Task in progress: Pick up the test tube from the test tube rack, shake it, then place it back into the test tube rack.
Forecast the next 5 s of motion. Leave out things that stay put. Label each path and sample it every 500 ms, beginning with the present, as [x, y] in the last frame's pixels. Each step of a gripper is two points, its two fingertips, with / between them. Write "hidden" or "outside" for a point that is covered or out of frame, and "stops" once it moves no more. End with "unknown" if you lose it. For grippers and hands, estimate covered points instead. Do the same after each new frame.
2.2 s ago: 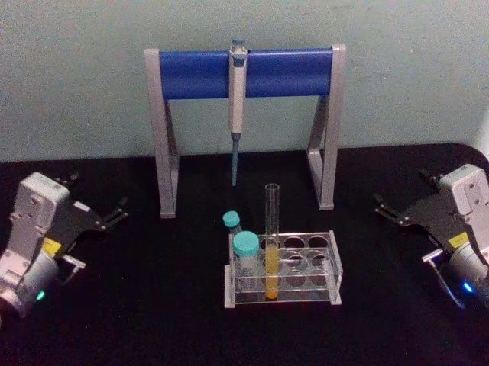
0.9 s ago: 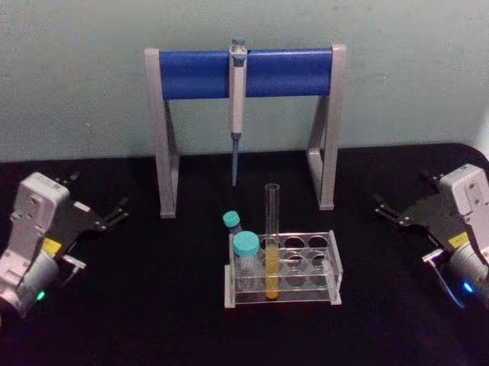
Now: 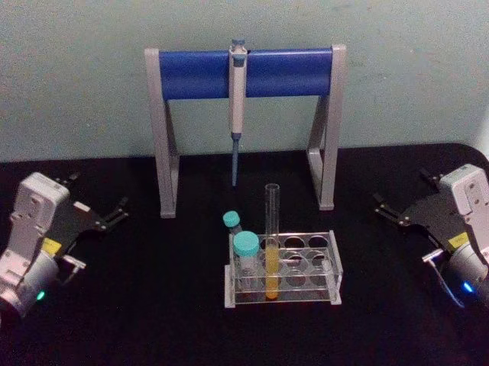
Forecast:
robot's right gripper: [380, 195]/[422, 171] [380, 196]/[422, 171] [368, 214]/[412, 189] [322, 239]/[362, 211] [283, 236]/[319, 207] [260, 222]/[294, 195] [252, 221]/[286, 195] [252, 222]/[285, 198] [253, 222]/[285, 198] [260, 215]/[277, 202] [266, 212]/[274, 206]

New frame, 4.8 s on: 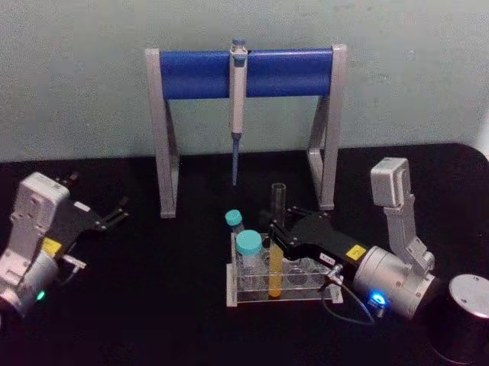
glass test tube with yellow liquid: [277, 239] [277, 239] [275, 236] [277, 228] [280, 197] [287, 168] [305, 162] [321, 170] [308, 165] [296, 160] [314, 166]
robot's right gripper: [266, 212]/[274, 206] [266, 212]/[274, 206] [262, 211]/[271, 204] [264, 204]/[273, 196] [267, 172]/[276, 163] [276, 141]/[285, 134] [298, 132]/[308, 125] [311, 154]/[320, 147] [278, 154]/[287, 146] [287, 134]/[297, 127] [305, 141]/[314, 134]

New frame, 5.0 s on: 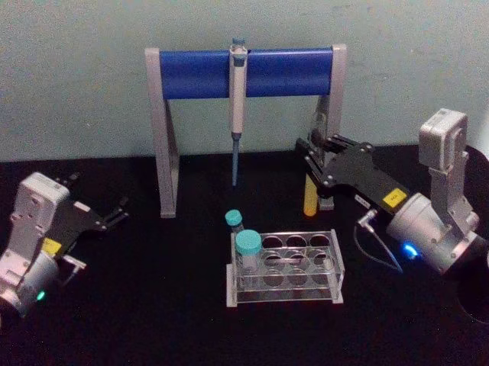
glass test tube with yellow liquid: [315, 164] [304, 196] [286, 172] [303, 161] [317, 173] [307, 194] [292, 173] [301, 165] [302, 164] [301, 164] [296, 181]
robot's right gripper: [304, 140]/[314, 133] [293, 167]/[302, 159] [278, 144]/[287, 137] [294, 135]/[304, 128] [312, 144]/[322, 137] [292, 173]/[301, 164] [284, 143]/[293, 136] [295, 138]/[304, 131] [293, 139]/[303, 132] [293, 138]/[303, 131] [284, 151]/[293, 144]

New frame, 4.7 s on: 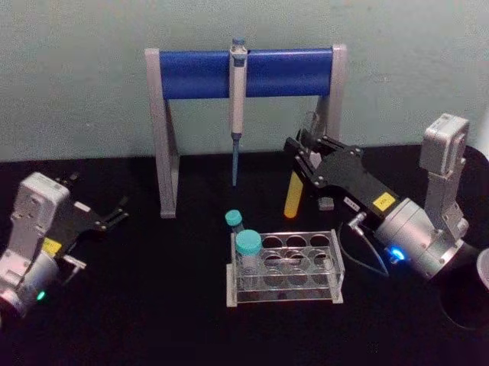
glass test tube with yellow liquid: [301, 165] [293, 192] [287, 207] [282, 214] [280, 220] [277, 230] [276, 237] [274, 239] stops
robot's right gripper: [293, 139]/[302, 132] [279, 167]/[287, 158] [276, 187]/[284, 178] [271, 190]/[278, 181] [268, 196]/[275, 188] [266, 206]/[273, 197] [264, 214]/[271, 206] [264, 217]/[271, 210] [264, 217]/[272, 210] [258, 222]/[275, 204] [252, 230]/[282, 198]

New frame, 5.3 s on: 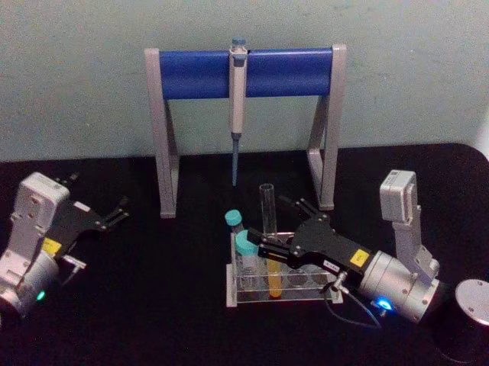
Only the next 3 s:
robot's right gripper: [252, 230]/[282, 198] [270, 190]/[305, 155] [342, 161]/[391, 138] [357, 208]/[402, 194] [354, 232]/[397, 220] [347, 238]/[388, 224] [346, 238]/[388, 224]

